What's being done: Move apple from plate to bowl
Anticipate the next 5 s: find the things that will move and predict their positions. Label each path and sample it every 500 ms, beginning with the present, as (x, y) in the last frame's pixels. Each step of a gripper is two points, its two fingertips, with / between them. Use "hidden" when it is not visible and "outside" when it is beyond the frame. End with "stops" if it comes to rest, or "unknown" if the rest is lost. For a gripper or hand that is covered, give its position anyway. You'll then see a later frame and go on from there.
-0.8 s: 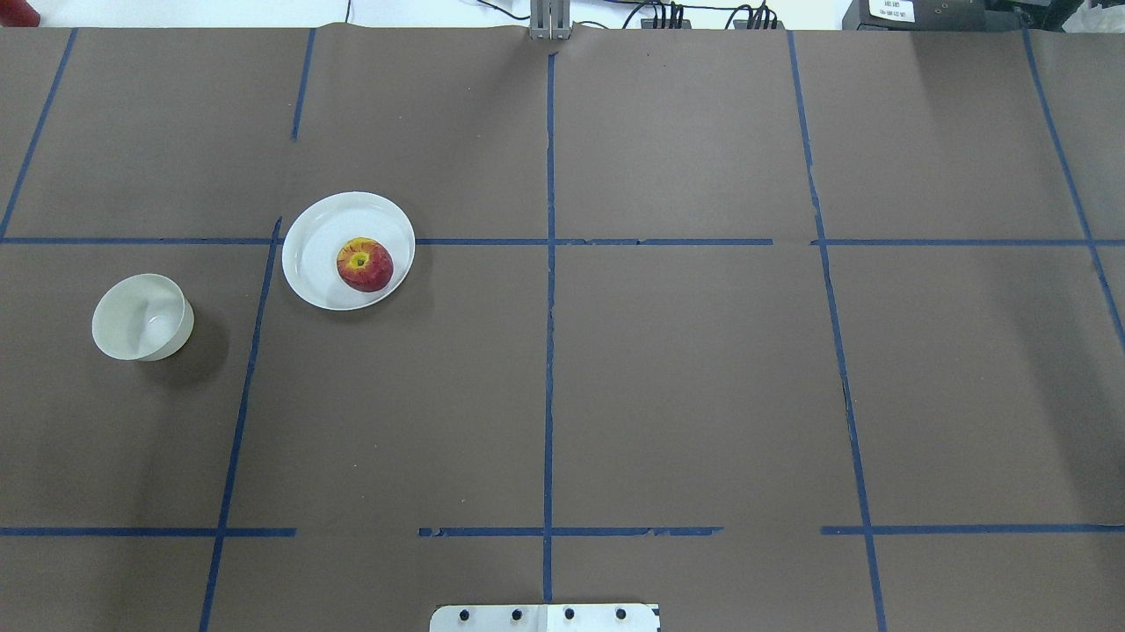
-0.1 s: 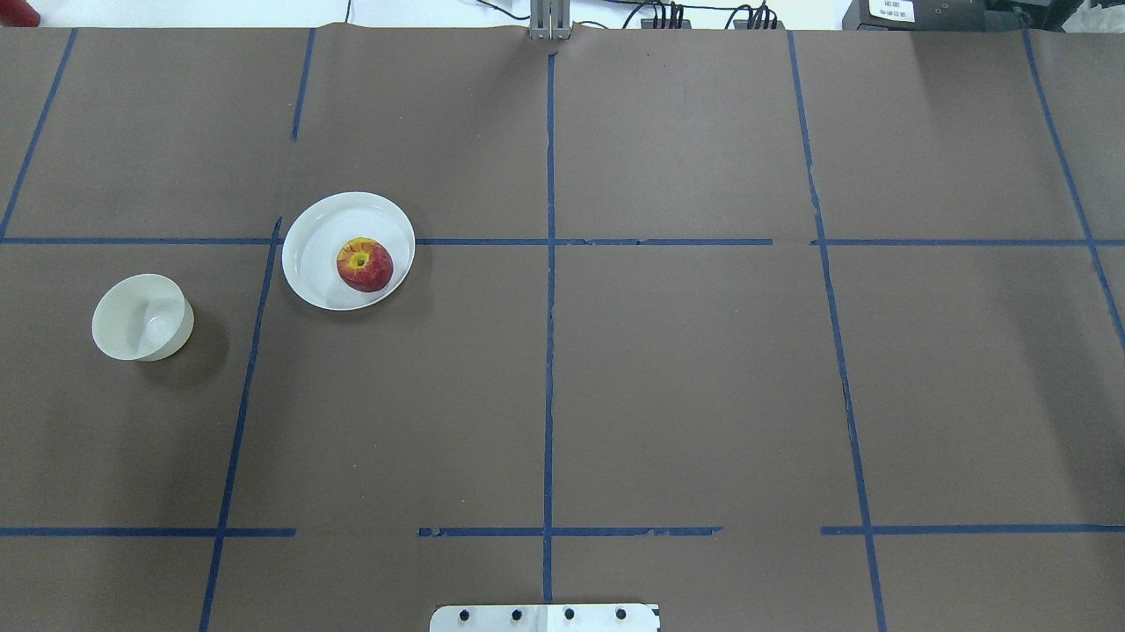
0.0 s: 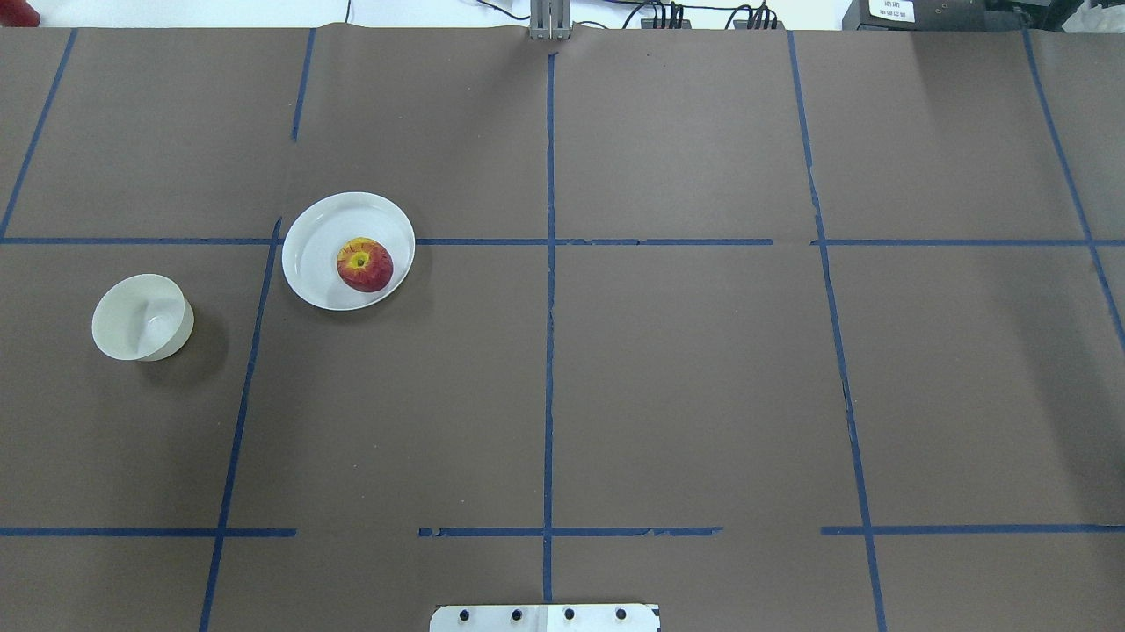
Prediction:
red apple: (364, 265) (364, 265) (364, 265) (364, 265) (364, 265) (364, 265) (364, 265) (364, 265) (338, 269) (266, 281) (195, 292)
robot's left gripper: outside outside/(5, 179) (120, 213)/(194, 209) (234, 224)/(304, 218) (293, 245)/(359, 239) (324, 248)/(387, 241) (329, 258)/(391, 253) (334, 269)/(395, 264) (341, 267)/(389, 263) (290, 229)/(342, 227) (180, 274)/(233, 278)

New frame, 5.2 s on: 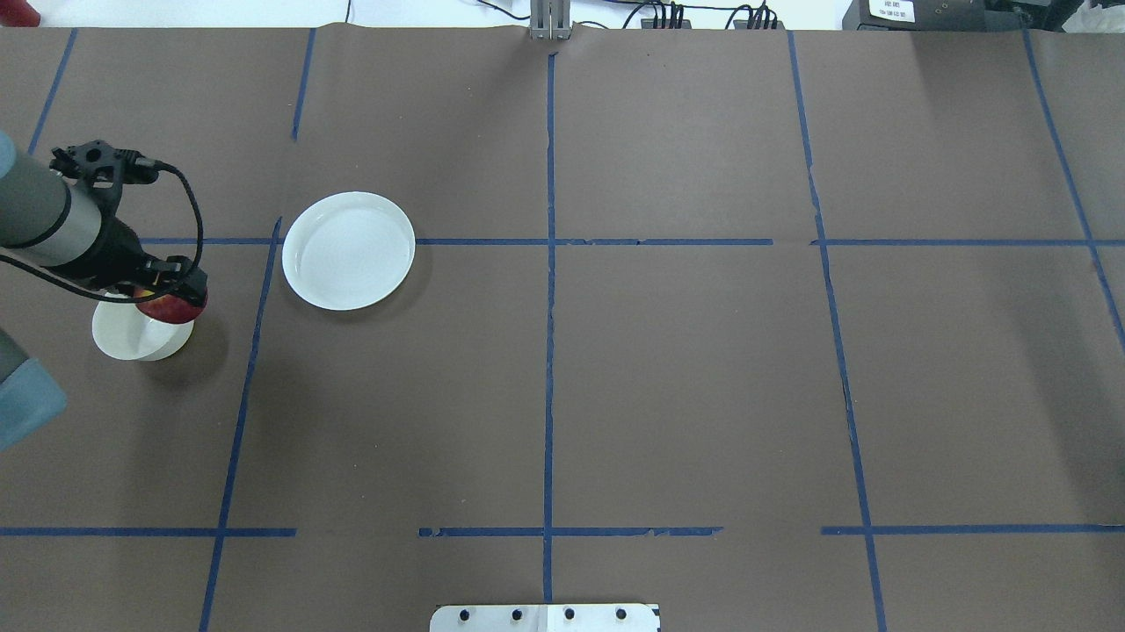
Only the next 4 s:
red apple: (169, 297) (147, 305) (126, 312) (119, 322) (125, 333) stops
robot's left gripper: (148, 293)/(200, 297) (96, 309)/(147, 316) (90, 312)/(141, 319) (81, 310)/(145, 319) (66, 291)/(134, 301) outside/(27, 228) outside outside outside

